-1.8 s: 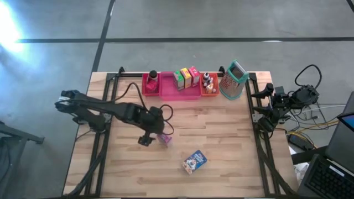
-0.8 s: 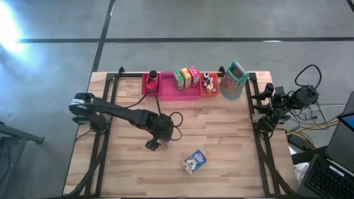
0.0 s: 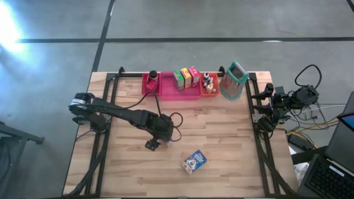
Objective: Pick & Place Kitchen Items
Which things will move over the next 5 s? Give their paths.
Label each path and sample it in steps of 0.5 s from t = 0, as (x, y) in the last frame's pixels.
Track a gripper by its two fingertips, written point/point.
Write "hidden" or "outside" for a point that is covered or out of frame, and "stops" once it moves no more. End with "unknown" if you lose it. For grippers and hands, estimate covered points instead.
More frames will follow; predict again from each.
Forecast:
purple carton: (164, 139) (164, 139) (165, 138) hidden hidden (184, 84) (192, 82) (190, 85) stops
robot's left gripper: (167, 132)/(161, 143) (166, 133)/(161, 142) (166, 134)/(162, 141) (170, 124)/(168, 129) (172, 92)/(174, 97) (179, 81)/(181, 86) (191, 80)/(193, 85) (187, 85)/(189, 89) (188, 85)/(189, 90) (188, 82)/(190, 90) (183, 78)/(185, 86)

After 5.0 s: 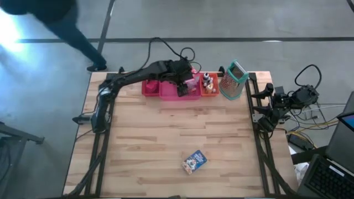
robot's left gripper: (183, 78)/(185, 86) (185, 90)/(188, 99) (179, 99)/(183, 109) (155, 102)/(161, 110) (152, 113)/(156, 121) (147, 112)/(152, 120) stops
robot's right gripper: (251, 107)/(250, 97) (251, 107)/(250, 98) (251, 106)/(250, 98) (251, 106)/(250, 98) (254, 103)/(251, 94) (248, 105)/(247, 93) (238, 112)/(239, 97) (232, 135)/(228, 117) (221, 150)/(216, 132) (209, 153)/(203, 137) (206, 159)/(198, 145)

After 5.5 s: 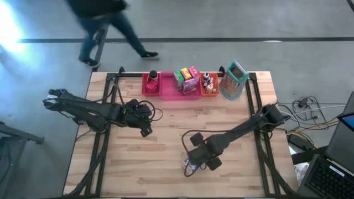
blue carton: (195, 162) (195, 162) (195, 162) (195, 162) (195, 162) (194, 161) (193, 160) (188, 153) (183, 141) (186, 138) (186, 138)
robot's right gripper: (206, 159)/(197, 146) (206, 160)/(198, 147) (206, 163)/(199, 149) (205, 164)/(198, 150) (204, 164)/(197, 151) (203, 165)/(197, 151) (200, 164)/(195, 154) (198, 153)/(193, 144) (191, 134)/(183, 131) (188, 128)/(180, 131) (189, 129)/(179, 132)

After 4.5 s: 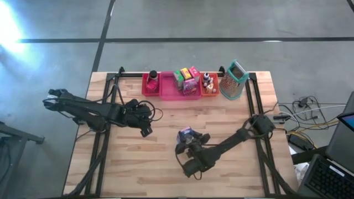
robot's right gripper: (188, 128)/(180, 131) (189, 129)/(179, 132) (189, 129)/(178, 132) (189, 130)/(178, 134) (189, 130)/(178, 134) (190, 130)/(177, 134) (189, 130)/(177, 134) (194, 125)/(187, 127) (217, 121)/(222, 107) (229, 112)/(235, 95) (236, 117)/(238, 99)

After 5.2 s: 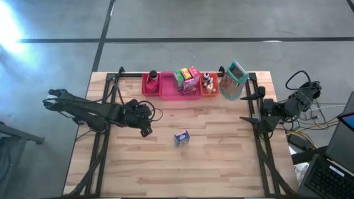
blue carton: (182, 138) (182, 138) (182, 138) (182, 138) (182, 138) (182, 138) (188, 146) (197, 157) (200, 159) stops
robot's left gripper: (147, 112)/(152, 120) (151, 114)/(156, 122) (170, 122)/(173, 132) (177, 134)/(181, 143) (180, 134)/(185, 142) (178, 133)/(184, 140) (180, 131)/(185, 138) (183, 133)/(189, 140) (185, 148)/(184, 157) (188, 151)/(183, 159) (195, 148)/(188, 162)

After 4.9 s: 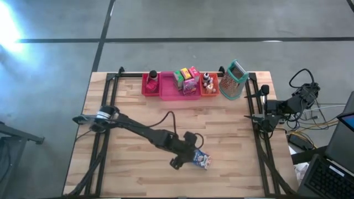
blue carton: (200, 159) (199, 159) (199, 159) (197, 158) hidden hidden hidden hidden (193, 121) stops
robot's left gripper: (195, 147)/(188, 161) (196, 148)/(189, 162) (194, 148)/(189, 162) (193, 149)/(189, 160) (167, 137)/(166, 149) (150, 133)/(152, 145) (150, 132)/(148, 143) (179, 114)/(170, 118) (193, 113)/(183, 113) stops
robot's right gripper: (243, 116)/(243, 98) (243, 116)/(243, 99) (243, 116)/(243, 99) (243, 116)/(243, 99) (243, 116)/(243, 99) (243, 116)/(243, 99) (243, 116)/(243, 99) (243, 115)/(244, 98) (241, 126)/(237, 108) (223, 142)/(220, 125) (214, 144)/(213, 126)

